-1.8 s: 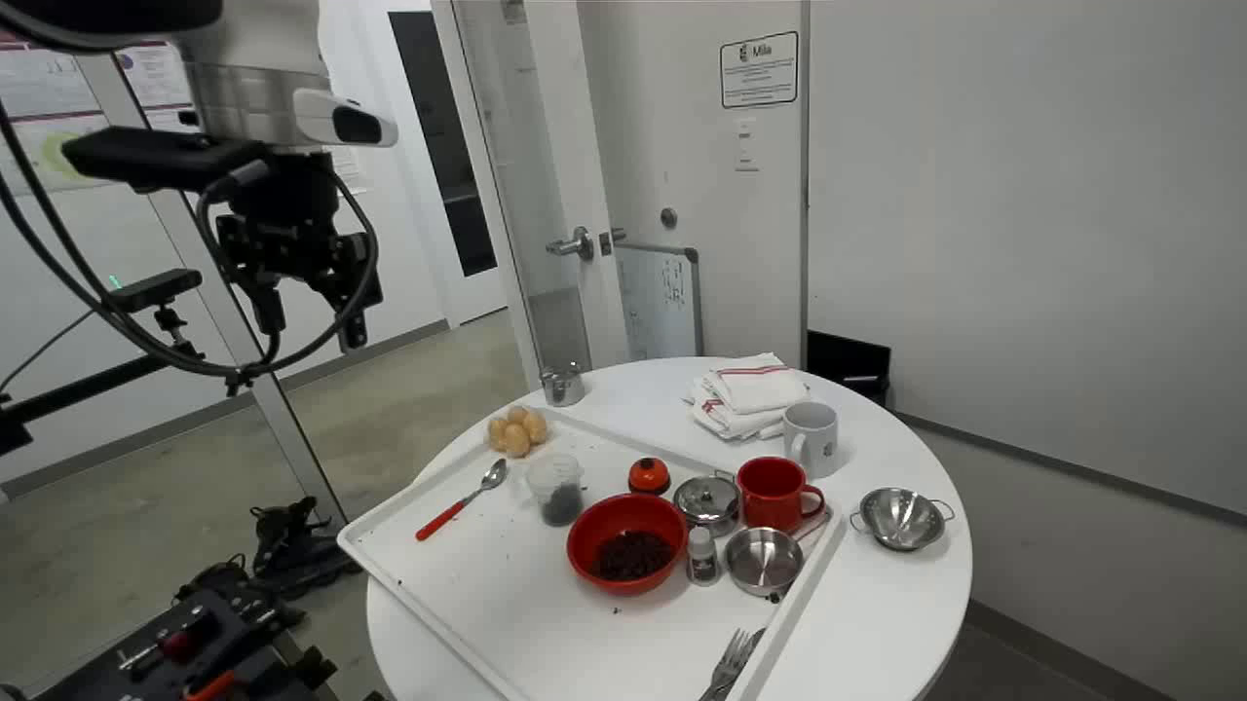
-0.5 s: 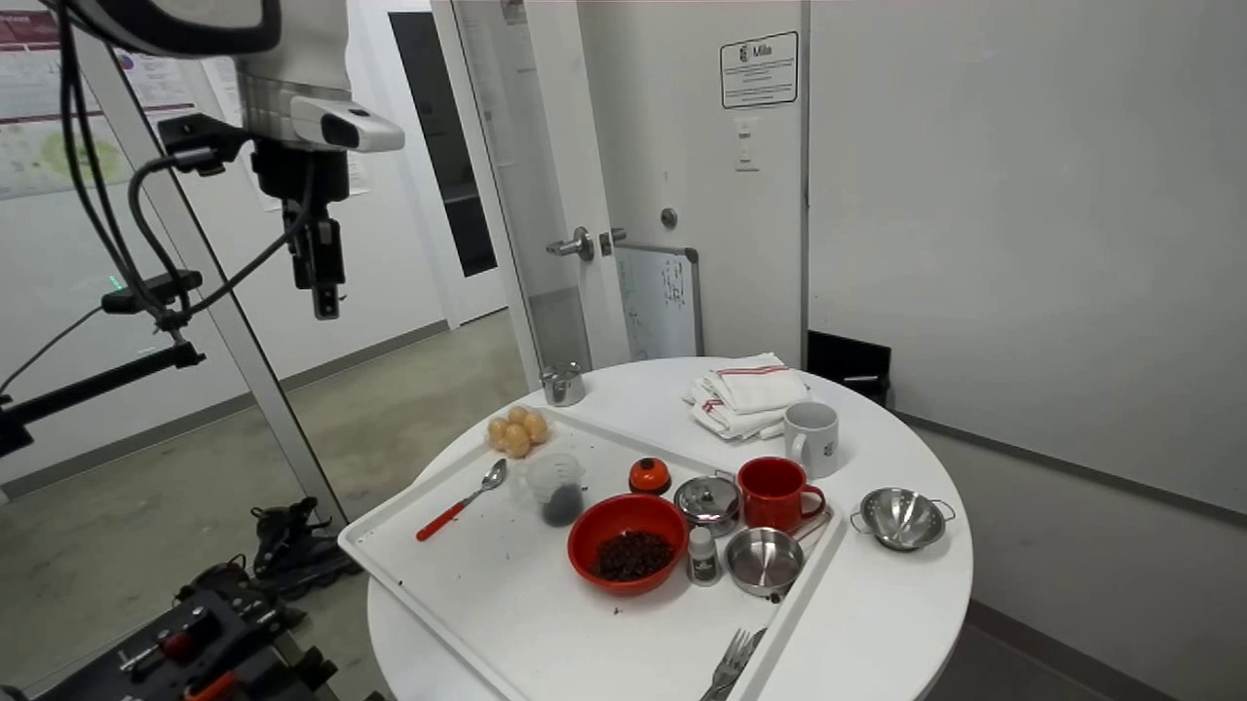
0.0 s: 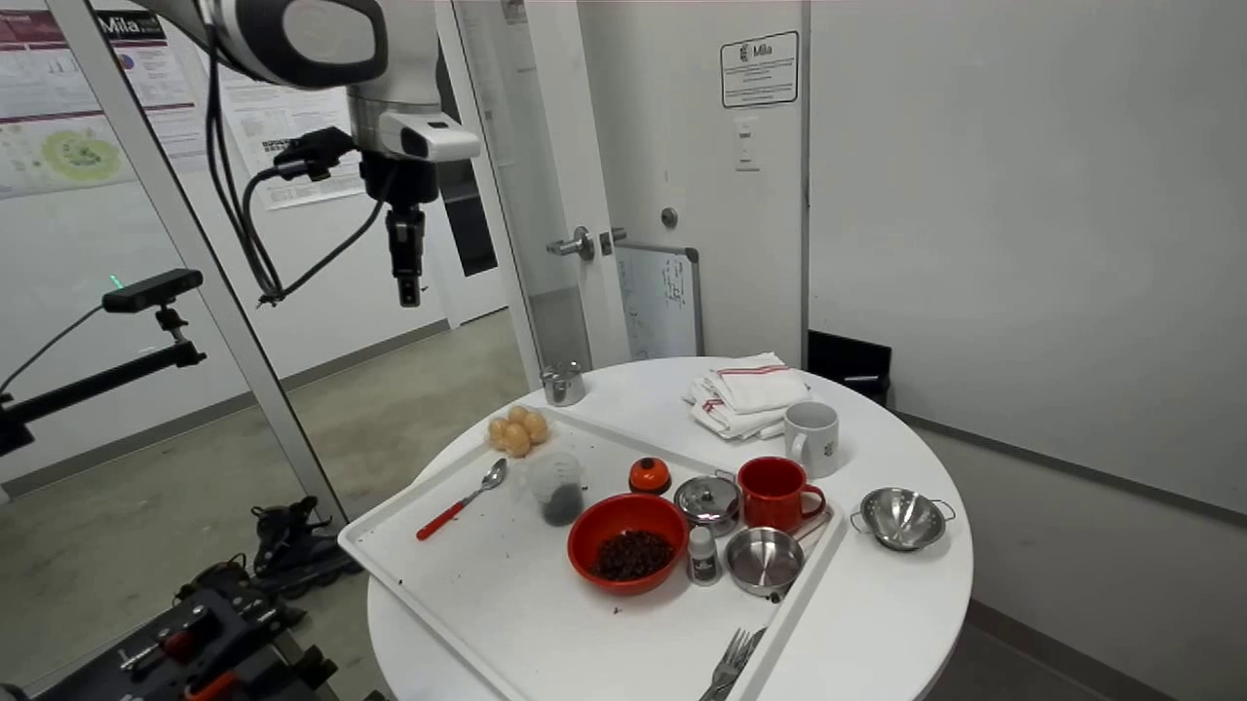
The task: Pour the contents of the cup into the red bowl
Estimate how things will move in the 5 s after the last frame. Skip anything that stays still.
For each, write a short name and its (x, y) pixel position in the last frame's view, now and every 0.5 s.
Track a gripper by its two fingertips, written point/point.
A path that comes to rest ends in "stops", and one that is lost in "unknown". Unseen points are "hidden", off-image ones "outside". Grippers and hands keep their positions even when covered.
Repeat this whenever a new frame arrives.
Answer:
gripper: (412, 306)/(415, 279) (437, 304)/(449, 277) (441, 309)/(466, 284) (404, 338)/(436, 318) (433, 396)/(465, 372) (471, 429)/(505, 400) (468, 438)/(502, 409) (472, 460)/(496, 433) (474, 476)/(503, 449) (491, 487)/(521, 460) (507, 488)/(525, 472)

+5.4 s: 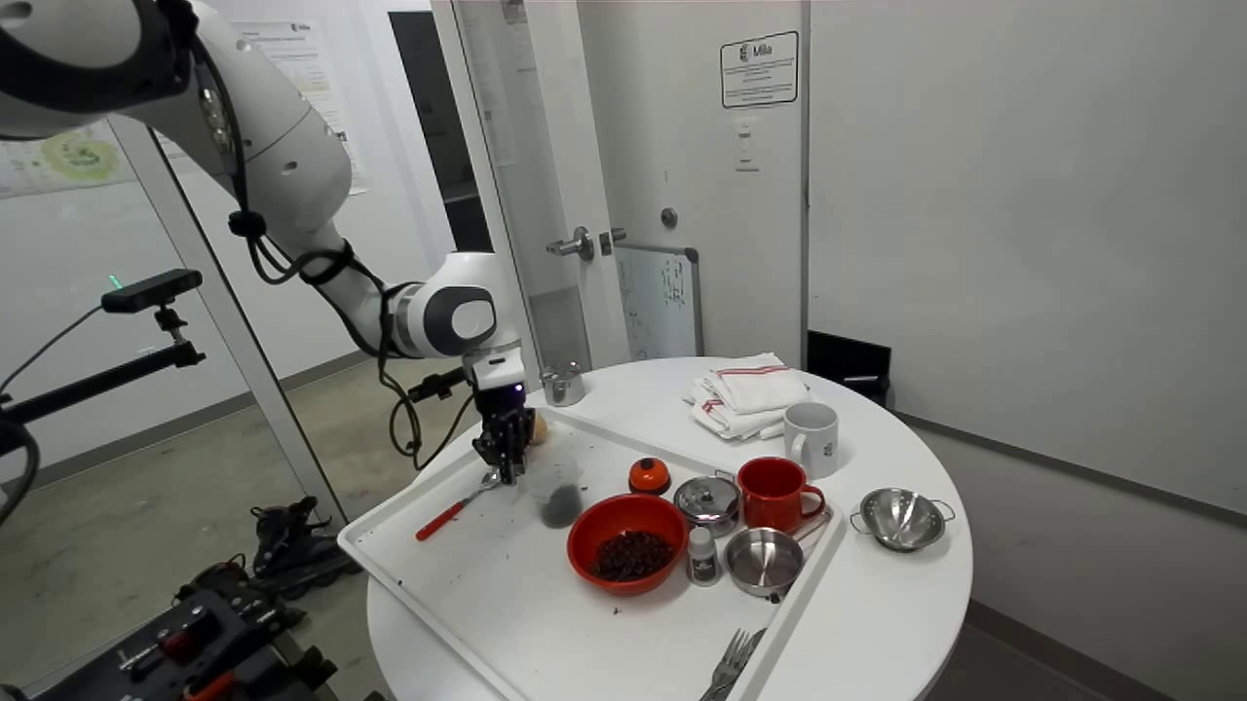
clear plastic measuring cup: (555, 489) (555, 467) (565, 442) (565, 440) (564, 442) (571, 443) (574, 443) (562, 438) (551, 433) (568, 419) (589, 404)
gripper: (512, 484)/(521, 476) (514, 459)/(524, 452) (522, 431)/(532, 422) (522, 432)/(532, 422) (519, 430)/(529, 421) (538, 422)/(550, 414) (534, 417)/(548, 411) (529, 402)/(543, 399) (531, 400)/(544, 395) (523, 384)/(537, 383) (584, 363)/(599, 365)

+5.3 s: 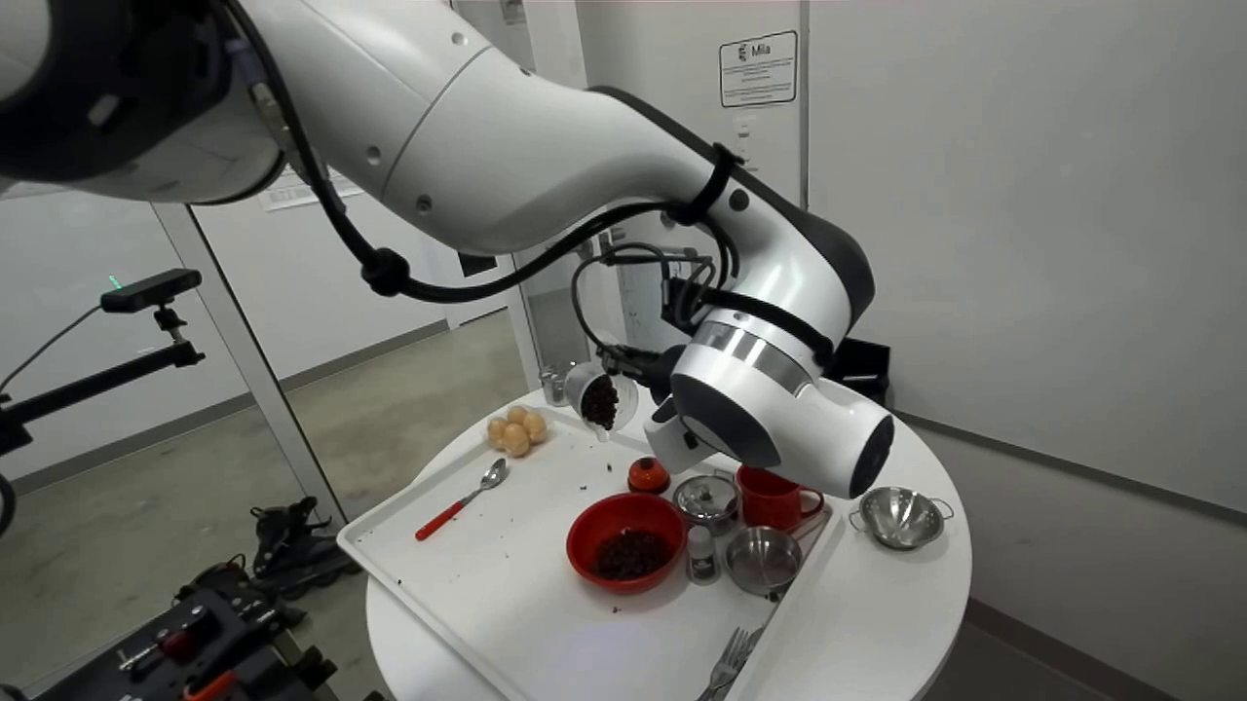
clear plastic measuring cup: (600, 395) (589, 387) (577, 379) (570, 376) (565, 376) (561, 377) (569, 410) (599, 418) (579, 416) (559, 413) (546, 425)
gripper: (596, 356)/(611, 358) (591, 347)/(606, 350) (578, 338)/(593, 340) (571, 334)/(585, 337) (565, 329)/(580, 331) (564, 336)/(578, 339) (563, 374)/(577, 376) (581, 382)/(595, 382) (567, 379)/(581, 375) (521, 377)/(533, 372) (509, 406)/(521, 401)

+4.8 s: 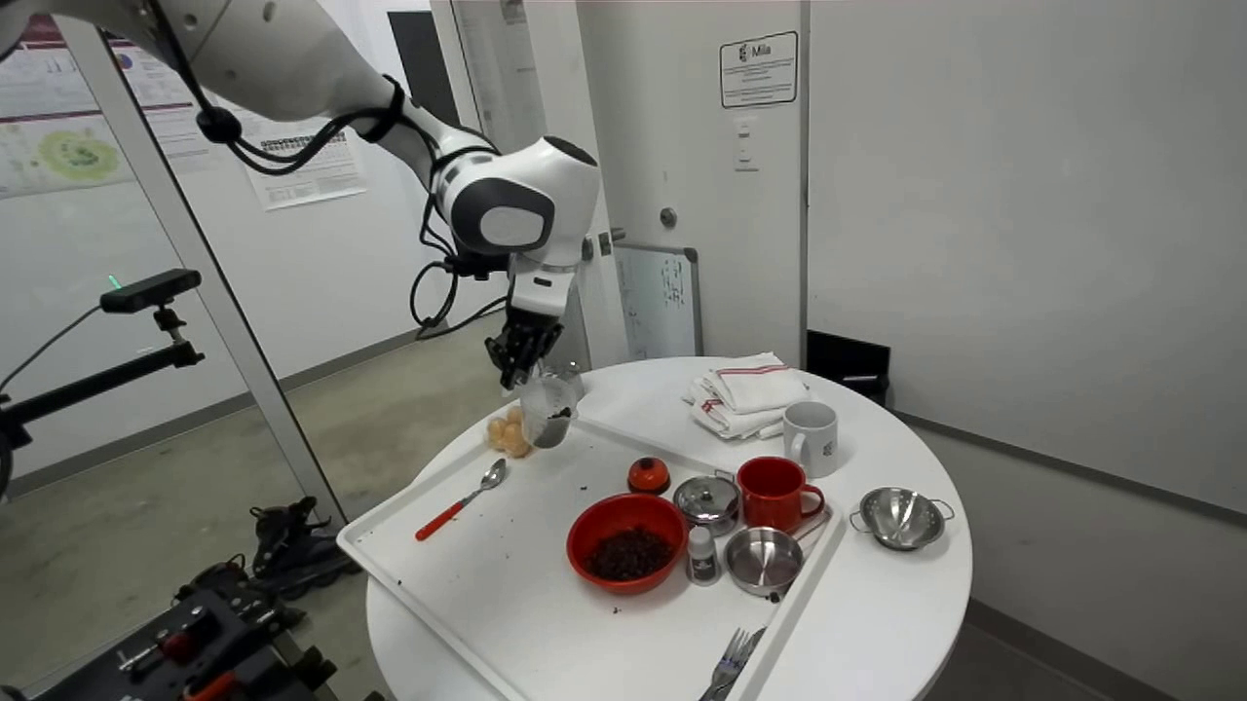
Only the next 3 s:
clear plastic measuring cup: (548, 411) (544, 447) (542, 482) (541, 503) (534, 509) stops
gripper: (510, 390)/(522, 385) (508, 430)/(521, 424) (506, 456)/(520, 450) (509, 476)/(523, 470) (500, 485)/(529, 475) (499, 463)/(549, 447) unknown

